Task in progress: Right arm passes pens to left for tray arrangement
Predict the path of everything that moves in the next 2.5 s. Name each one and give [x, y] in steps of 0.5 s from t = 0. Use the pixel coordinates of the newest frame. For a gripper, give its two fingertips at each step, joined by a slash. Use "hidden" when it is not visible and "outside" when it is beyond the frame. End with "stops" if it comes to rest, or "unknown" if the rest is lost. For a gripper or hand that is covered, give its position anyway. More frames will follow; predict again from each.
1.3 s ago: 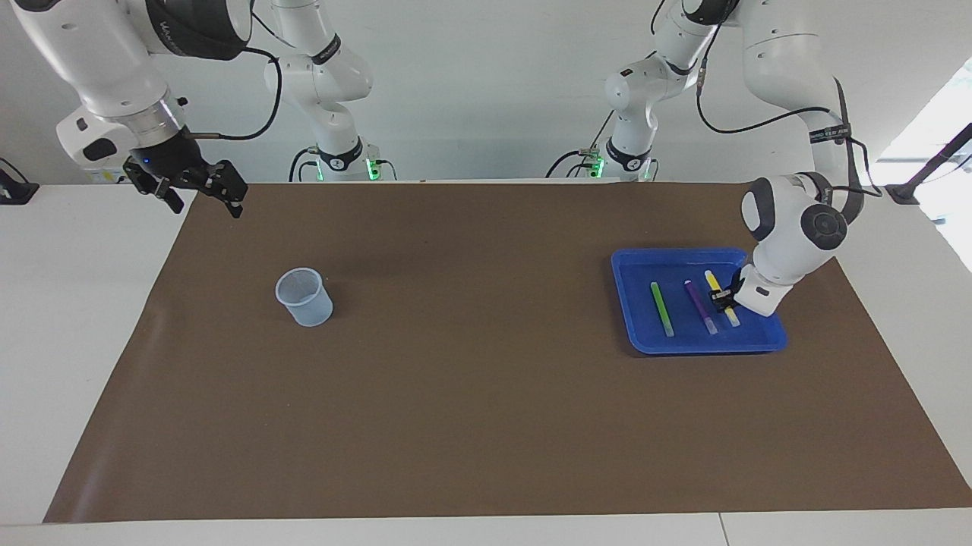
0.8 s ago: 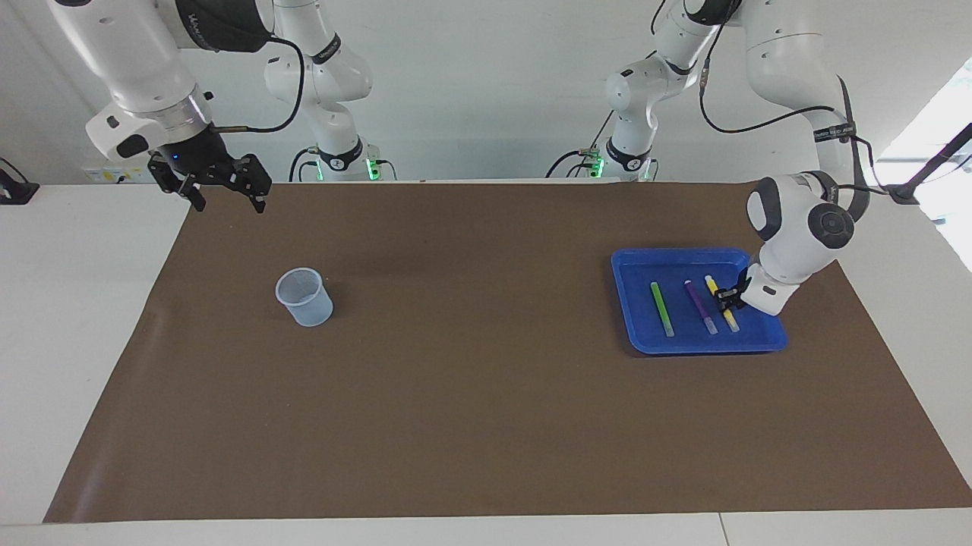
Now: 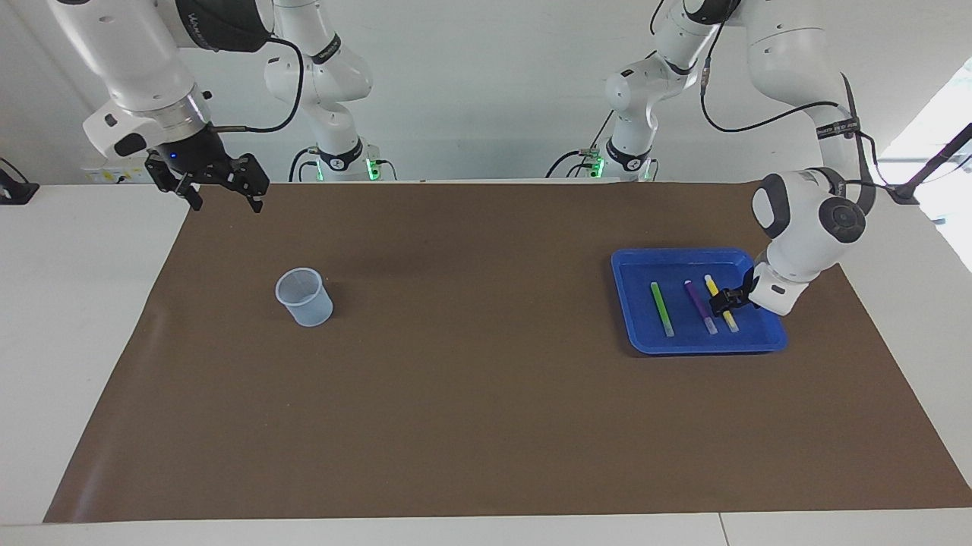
robot's left gripper: [719, 315]/[757, 306] [713, 301]/[754, 294] [690, 247]/[736, 241] [694, 200]/[743, 195] [701, 193]/[750, 188] [688, 188]/[737, 185]

